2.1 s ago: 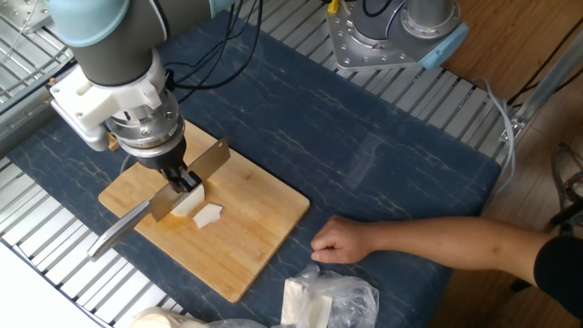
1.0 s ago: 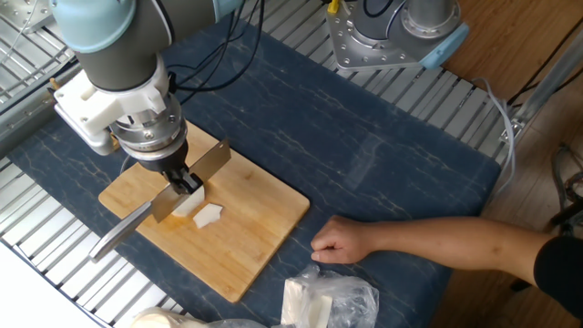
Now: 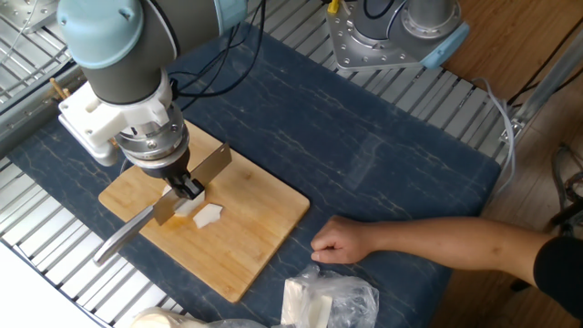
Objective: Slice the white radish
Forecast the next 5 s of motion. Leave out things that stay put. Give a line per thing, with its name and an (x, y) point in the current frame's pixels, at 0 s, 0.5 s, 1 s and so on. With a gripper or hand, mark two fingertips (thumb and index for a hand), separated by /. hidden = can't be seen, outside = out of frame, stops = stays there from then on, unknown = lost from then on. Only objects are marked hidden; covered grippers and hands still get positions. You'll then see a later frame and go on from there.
steel kitchen knife: (169, 203) (170, 204) (171, 205) (167, 210) (170, 205) (170, 201) (171, 200) (165, 191) stops
gripper: (180, 194)/(180, 193) (179, 197)/(179, 197) (179, 201)/(178, 200) (181, 202)/(180, 202) (186, 196)/(185, 196) (185, 190)/(184, 190) (187, 188)/(187, 188) (180, 179)/(180, 179) stops

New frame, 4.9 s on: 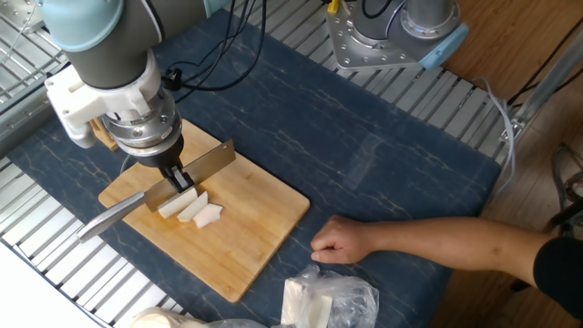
steel kitchen knife: (163, 190) (162, 190) (162, 191) (162, 192) (163, 193) (164, 195) (165, 198) (164, 202) (164, 194) (165, 184) (162, 183)
gripper: (179, 182)/(179, 181) (179, 182)/(179, 182) (178, 184)/(178, 183) (178, 187)/(178, 186) (176, 189)/(176, 189) (175, 194)/(174, 193) (174, 196)/(174, 196) (181, 195)/(181, 195) (185, 190)/(184, 189) (181, 174)/(181, 174) (178, 171)/(177, 171)

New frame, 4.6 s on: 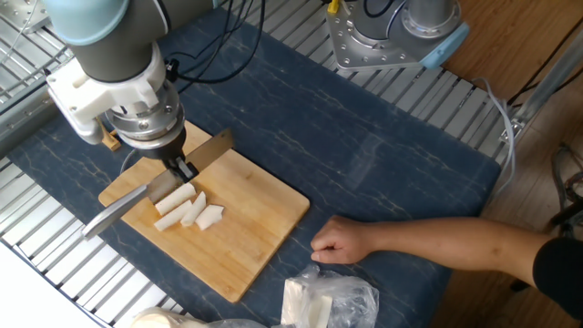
gripper: (180, 172)/(180, 172) (177, 172)/(177, 172) (175, 175)/(175, 175) (175, 178)/(174, 178) (175, 180)/(175, 179) (176, 180)/(176, 179) (177, 179)/(177, 178) (177, 179)/(177, 178) (177, 179)/(177, 178) (176, 182)/(176, 181) (175, 187)/(175, 187)

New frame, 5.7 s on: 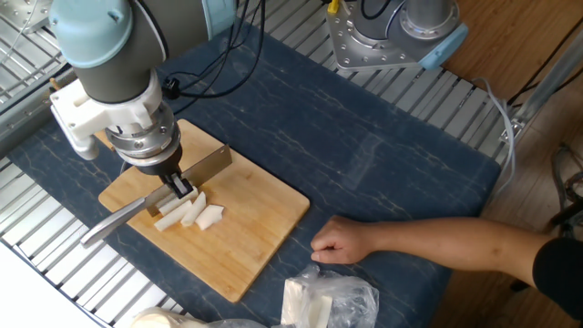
steel kitchen knife: (162, 194) (163, 196) (164, 198) (164, 195) (162, 184) (159, 180) (159, 181) (159, 182) stops
gripper: (172, 194)/(172, 194) (170, 197)/(170, 197) (178, 194)/(178, 194) (182, 189)/(182, 188) (180, 176)/(180, 176) (177, 172)/(176, 172) (176, 174)/(176, 174) (175, 175)/(175, 175) (175, 177)/(175, 177) (175, 180)/(174, 180) (173, 185)/(173, 184)

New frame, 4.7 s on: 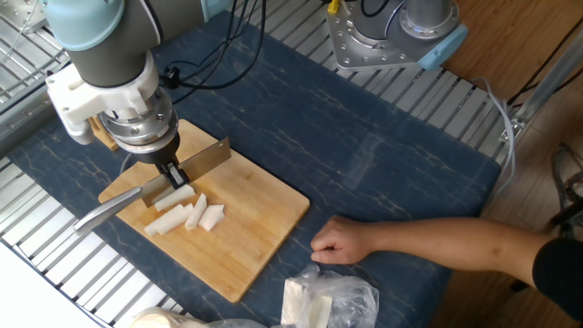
steel kitchen knife: (159, 185) (159, 187) (160, 189) (160, 191) (161, 195) (165, 194) (162, 190) (155, 181) (155, 177) stops
white radish chunk: (174, 196) (174, 196) (174, 196) (174, 196) hidden hidden (180, 186) stops
gripper: (174, 182)/(174, 181) (172, 187)/(172, 187) (170, 191)/(170, 191) (171, 193)/(171, 192) (177, 189)/(177, 189) (183, 189)/(182, 189) (180, 182)/(179, 181) (173, 170)/(173, 169) (170, 164)/(170, 164) stops

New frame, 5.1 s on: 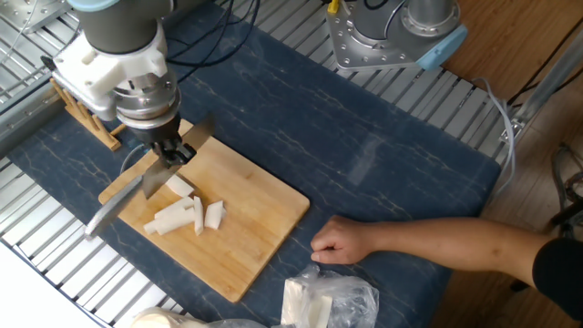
steel kitchen knife: (155, 174) (168, 183) (178, 190) (180, 183) (183, 176) (185, 171) (184, 167) (183, 165) (181, 165) (177, 167) (177, 169)
human hand: (312, 256)/(316, 248) (285, 231)/(280, 224) (263, 211)/(251, 204) (292, 239)/(284, 231) (320, 266)/(317, 257) (343, 288)/(343, 279) stops
gripper: (171, 162)/(170, 161) (178, 166)/(177, 166) (173, 174)/(173, 174) (172, 173)/(171, 173) (173, 167)/(172, 167) (174, 165)/(173, 165) (174, 161)/(174, 162) (172, 159)/(172, 159) (170, 159)/(169, 160) stops

